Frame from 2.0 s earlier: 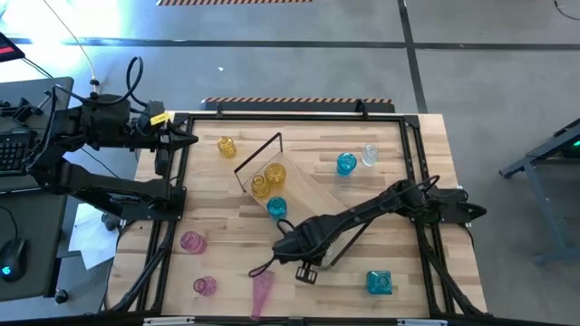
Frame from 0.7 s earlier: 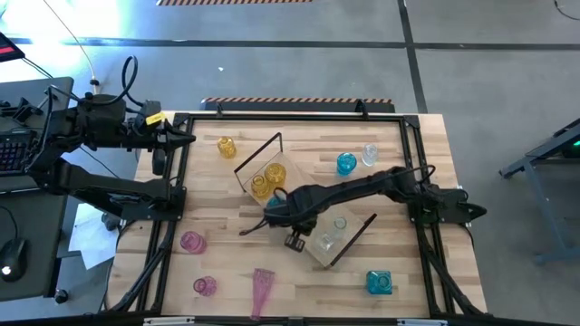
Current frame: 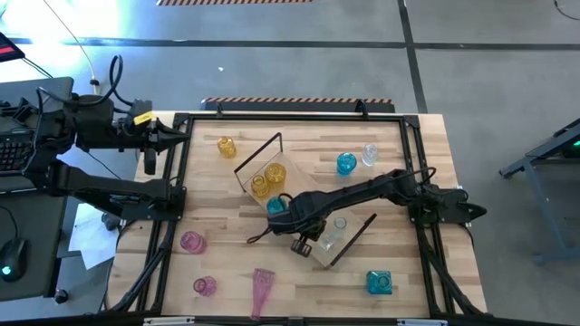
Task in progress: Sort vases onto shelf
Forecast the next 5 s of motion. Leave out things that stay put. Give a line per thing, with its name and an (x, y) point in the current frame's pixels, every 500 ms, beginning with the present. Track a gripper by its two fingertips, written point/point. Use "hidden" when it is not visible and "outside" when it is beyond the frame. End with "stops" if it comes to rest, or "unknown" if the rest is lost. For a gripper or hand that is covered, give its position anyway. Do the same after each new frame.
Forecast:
robot's right gripper: (315, 233)/(315, 233) (318, 238)/(318, 238) (319, 234)/(319, 234) (322, 233)/(322, 233) (322, 232)/(322, 232) (320, 221)/(320, 221) (319, 217)/(319, 217) (330, 170)/(330, 170) (351, 171)/(351, 171) (337, 200)/(337, 200) (327, 210)/(327, 210)

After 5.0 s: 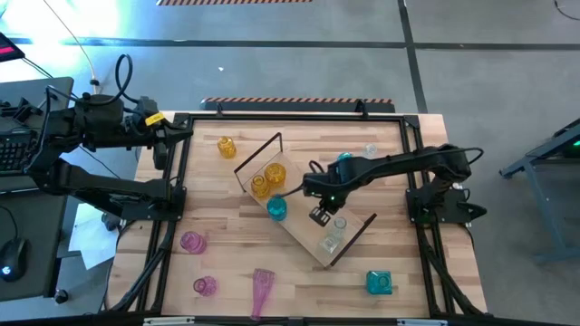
robot's left gripper: (195, 133)/(195, 133) (195, 133)/(195, 133) (195, 133)/(195, 133) (195, 133)/(195, 133) (198, 150)/(198, 150) (230, 189)/(230, 189) (255, 235)/(255, 235) (263, 270)/(263, 270) (240, 292)/(240, 292) (246, 306)/(242, 307) (265, 299)/(254, 298)
robot's right gripper: (327, 210)/(327, 210) (331, 218)/(331, 218) (332, 220)/(332, 220) (330, 214)/(330, 214) (308, 189)/(308, 189) (320, 157)/(320, 157) (336, 147)/(336, 147) (341, 144)/(341, 144) (340, 150)/(340, 150) (339, 158)/(339, 158) (340, 169)/(340, 169)

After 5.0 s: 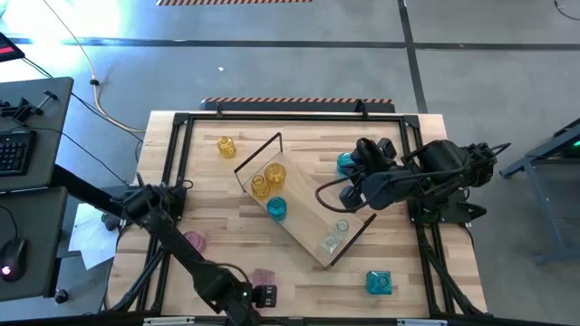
robot's left gripper: (265, 299)/(254, 298) (260, 307)/(247, 307) (265, 308)/(246, 307) (266, 313)/(248, 311) (267, 311)/(249, 309) (265, 305)/(250, 305) (258, 303)/(251, 304) (268, 299)/(261, 301) (292, 297)/(287, 301) (292, 290)/(288, 296) (312, 269)/(310, 276)
robot's right gripper: (340, 169)/(340, 169) (340, 170)/(340, 170) (340, 169)/(340, 169) (340, 169)/(340, 169) (340, 170)/(340, 170) (340, 170)/(340, 170) (340, 171)/(340, 171) (340, 171)/(340, 171) (341, 177)/(342, 177) (344, 188)/(344, 188) (344, 189)/(344, 189)

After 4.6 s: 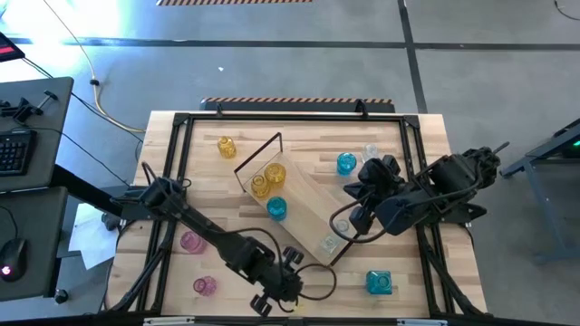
tall pink ribbed vase: hidden hidden hidden (281, 240) (289, 237) (298, 237) (300, 233) (302, 230) stops
robot's left gripper: (294, 286)/(290, 292) (314, 264)/(312, 271) (310, 252)/(309, 260) (292, 229)/(293, 236) (300, 229)/(301, 235) (309, 226)/(311, 232) (311, 215)/(313, 222) (312, 220)/(314, 226) stops

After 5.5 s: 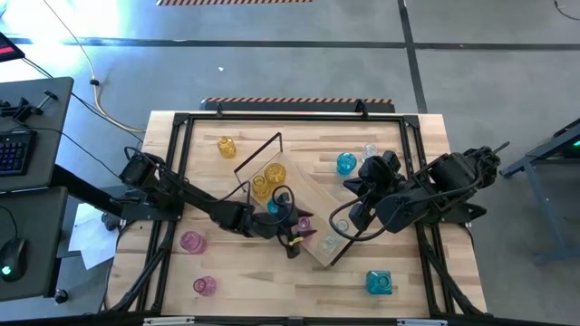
robot's left gripper: (314, 217)/(318, 232) (316, 208)/(318, 225) (234, 172)/(235, 188) (212, 167)/(213, 181) (204, 180)/(204, 195) (191, 212)/(189, 226) (187, 213)/(185, 227) (185, 219)/(184, 235) (186, 224)/(185, 239) (188, 226)/(187, 241) (189, 234)/(188, 241)
robot's right gripper: (344, 184)/(344, 184) (344, 184)/(344, 184) (334, 194)/(334, 194) (234, 222)/(234, 222) (244, 208)/(244, 208) (335, 157)/(335, 157) (345, 150)/(345, 150) stops

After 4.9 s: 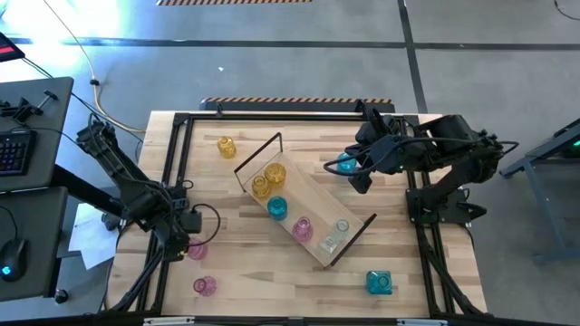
wide pink glass vase: (195, 248) (194, 245) (199, 244) (219, 231) (246, 210) (283, 188) (306, 183) (315, 185) (319, 188) (320, 193) (320, 195)
robot's left gripper: (189, 232)/(188, 243) (188, 236)/(188, 238) (192, 238)/(192, 239) (202, 224)/(202, 225) (234, 201)/(234, 203) (275, 177)/(275, 179) (304, 173)/(303, 174) (312, 178)/(312, 179) (315, 182)/(314, 183) (316, 183)/(316, 184) (315, 186)/(315, 187)
robot's right gripper: (346, 151)/(346, 151) (346, 151)/(346, 151) (346, 151)/(346, 151) (345, 152)/(345, 152) (346, 158)/(346, 158) (348, 164)/(348, 164) (362, 165)/(362, 165) (345, 180)/(345, 180) (341, 183)/(341, 183) (338, 189)/(338, 189) (333, 195)/(333, 195)

